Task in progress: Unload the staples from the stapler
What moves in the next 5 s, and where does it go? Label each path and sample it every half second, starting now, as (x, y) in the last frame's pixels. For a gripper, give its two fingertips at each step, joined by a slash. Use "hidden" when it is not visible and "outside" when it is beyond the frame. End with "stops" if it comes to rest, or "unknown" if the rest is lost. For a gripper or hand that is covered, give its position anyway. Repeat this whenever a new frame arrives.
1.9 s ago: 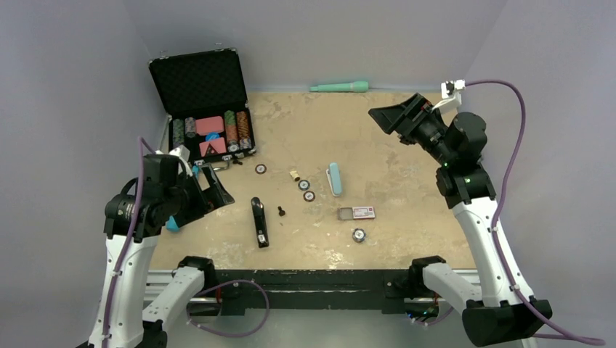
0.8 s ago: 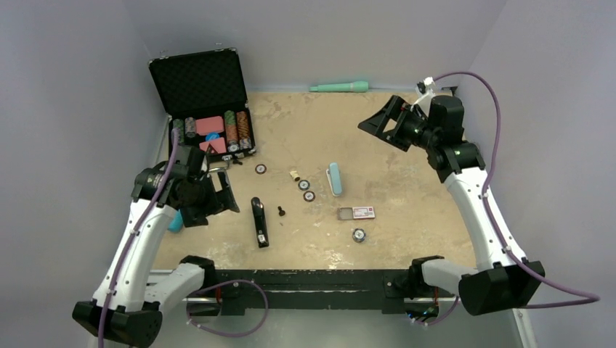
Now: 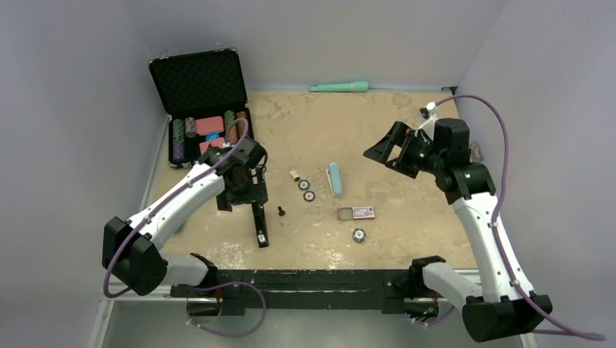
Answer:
black stapler: (260, 222) (260, 222) (260, 222) (260, 222) (260, 216) (266, 206) (282, 193) (307, 174) (329, 155) (338, 143) (341, 138)
robot's left gripper: (232, 209)/(260, 204) (237, 211)/(265, 206) (243, 220)/(266, 214) (254, 218)/(261, 216) (254, 216)/(262, 214) (256, 203)/(265, 202) (276, 186)/(284, 185) (298, 168)/(305, 166) (325, 147)/(330, 144) (335, 137)/(339, 134) (341, 129)/(343, 127)
robot's right gripper: (365, 153)/(386, 163) (368, 156)/(389, 164) (367, 170)/(387, 174) (365, 173)/(386, 178) (364, 174)/(385, 178) (357, 187)/(372, 187) (351, 189)/(358, 187) (353, 176)/(357, 171) (357, 160)/(359, 153) (357, 158)/(354, 149) (356, 150)/(349, 139)

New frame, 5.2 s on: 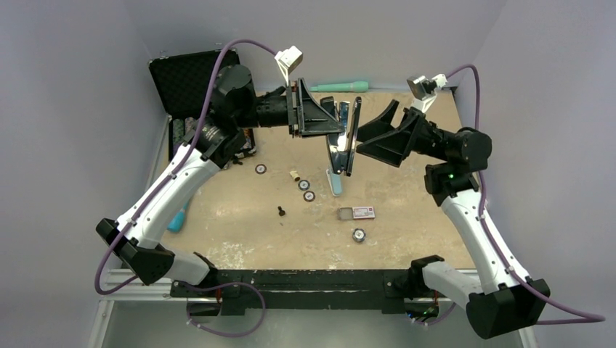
black stapler: (342, 136) (342, 136) (342, 134) (343, 133) (342, 132) (339, 134) (338, 141) (344, 156) (350, 178) (335, 200) (329, 200)
robot's left gripper: (341, 128)/(343, 126) (342, 129)/(344, 127) (341, 127)/(344, 125) (343, 126)/(346, 124) (342, 125)/(346, 124) (338, 127)/(342, 126) (322, 137)/(332, 134) (288, 155)/(301, 154) (285, 174)/(294, 172) (297, 178)/(297, 178) (308, 183)/(308, 183)
robot's right gripper: (358, 147)/(349, 134) (353, 138)/(346, 129) (350, 139)/(342, 130) (346, 140)/(338, 133) (342, 140)/(337, 135) (339, 141)/(336, 139) (337, 148)/(336, 146) (341, 156)/(346, 156) (352, 182)/(361, 183) (332, 206)/(340, 204) (325, 203)/(333, 202)

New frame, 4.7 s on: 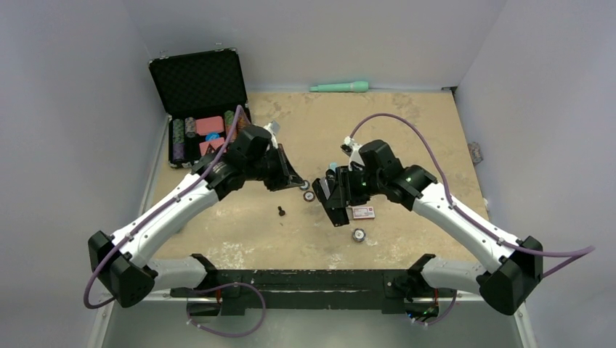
black stapler: (331, 199) (327, 200) (324, 203) (322, 206) (323, 204) (323, 202) (325, 198) (325, 200) (326, 203) (325, 190) (325, 181)
robot's left gripper: (303, 182)/(303, 182) (310, 182)/(310, 182) (311, 184)/(311, 184) (308, 190)/(308, 190) (307, 194)/(307, 194) (304, 201)/(304, 201) (306, 208)/(306, 208) (301, 198)/(301, 198) (312, 189)/(312, 189) (302, 219)/(302, 219) (298, 231)/(298, 231)
robot's right gripper: (328, 204)/(336, 202) (322, 205)/(331, 203) (320, 208)/(329, 206) (318, 211)/(326, 210) (319, 213)/(327, 211) (319, 211)/(327, 209) (320, 196)/(329, 195) (322, 201)/(332, 200) (321, 208)/(329, 206) (322, 196)/(331, 194) (314, 181)/(323, 181)

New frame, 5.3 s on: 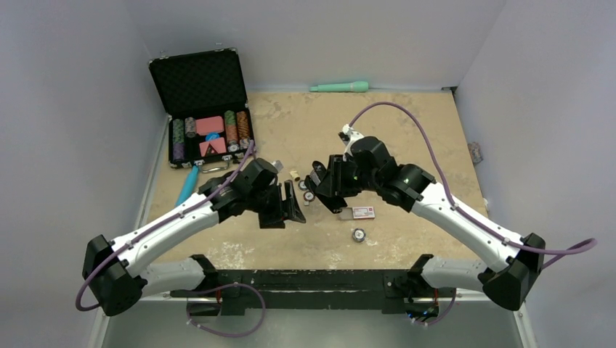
black stapler: (326, 188) (324, 191) (317, 184) (309, 175) (300, 166) (296, 159) (296, 152) (296, 152) (289, 165) (276, 175) (264, 189)
robot's left gripper: (285, 225)/(304, 220) (276, 211)/(301, 205) (279, 187)/(294, 181) (283, 179)/(295, 174) (288, 154)/(296, 153) (290, 137)/(296, 134) (296, 125)/(298, 123) (299, 127)/(303, 123) (289, 145)/(296, 140) (275, 156)/(284, 150) (259, 174)/(269, 167)
robot's right gripper: (318, 189)/(327, 188) (317, 191)/(326, 190) (309, 189)/(317, 188) (300, 172)/(306, 171) (290, 166)/(294, 166) (289, 159)/(289, 158) (289, 154)/(289, 154) (289, 156)/(290, 156) (288, 169)/(294, 167) (307, 168)/(317, 165) (327, 179)/(343, 177)

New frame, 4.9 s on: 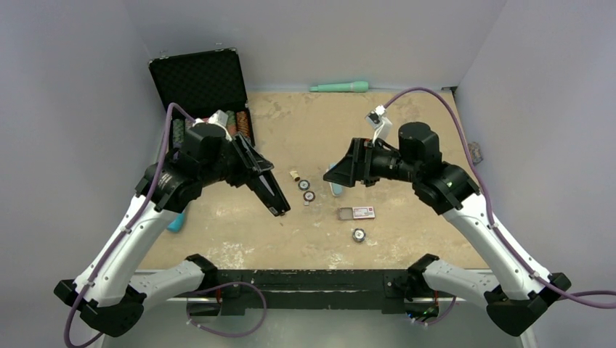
black stapler: (266, 186) (259, 200) (255, 208) (253, 205) (252, 200) stops
robot's left gripper: (262, 171)/(271, 165) (253, 191)/(263, 184) (248, 197)/(259, 191) (249, 196)/(260, 192) (245, 194)/(255, 191) (234, 195)/(256, 189) (229, 185)/(254, 177) (219, 185)/(247, 177) (197, 202)/(228, 196) (188, 214)/(217, 207) (189, 211)/(218, 203)
robot's right gripper: (324, 176)/(339, 173) (334, 185)/(352, 183) (339, 188)/(358, 187) (342, 188)/(362, 188) (339, 188)/(360, 188) (338, 186)/(359, 187) (338, 186)/(359, 187) (338, 194)/(359, 194) (333, 195)/(355, 192) (331, 196)/(353, 193) (329, 188)/(348, 185)

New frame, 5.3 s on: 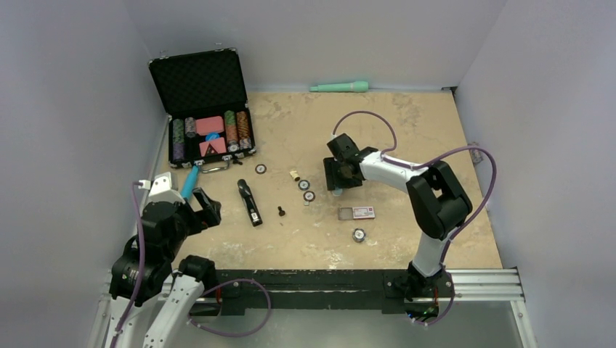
light blue stapler: (334, 179) (334, 179) (334, 178) (327, 175) (319, 173) (311, 173) (303, 161) (299, 149) (295, 144) (290, 146) (288, 145)
robot's left gripper: (189, 211)/(218, 203) (189, 211)/(218, 203) (189, 211)/(218, 203) (194, 209)/(223, 202) (223, 212)/(249, 208) (237, 210)/(256, 206) (260, 174)/(269, 170) (268, 150)/(272, 147) (273, 141)/(275, 139) (283, 137)/(284, 134) (287, 134)/(288, 132)
robot's right gripper: (331, 189)/(347, 186) (332, 191)/(345, 189) (334, 191)/(342, 189) (328, 187)/(336, 185) (318, 191)/(325, 188) (312, 193)/(317, 191) (298, 177)/(301, 177) (296, 168)/(297, 168) (290, 163)/(291, 164) (282, 165)/(284, 166) (282, 163)/(283, 164)

